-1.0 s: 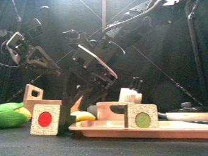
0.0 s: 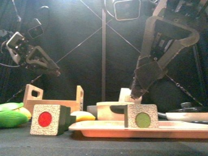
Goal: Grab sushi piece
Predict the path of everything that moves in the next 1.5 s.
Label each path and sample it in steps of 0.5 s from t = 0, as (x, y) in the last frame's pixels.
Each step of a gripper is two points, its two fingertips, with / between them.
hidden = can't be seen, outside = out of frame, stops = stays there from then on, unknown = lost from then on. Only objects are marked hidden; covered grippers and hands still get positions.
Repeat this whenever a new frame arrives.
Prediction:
right gripper: (134, 99)/(132, 96) (137, 106)/(134, 103) (144, 121)/(138, 115) (142, 120)/(137, 117)

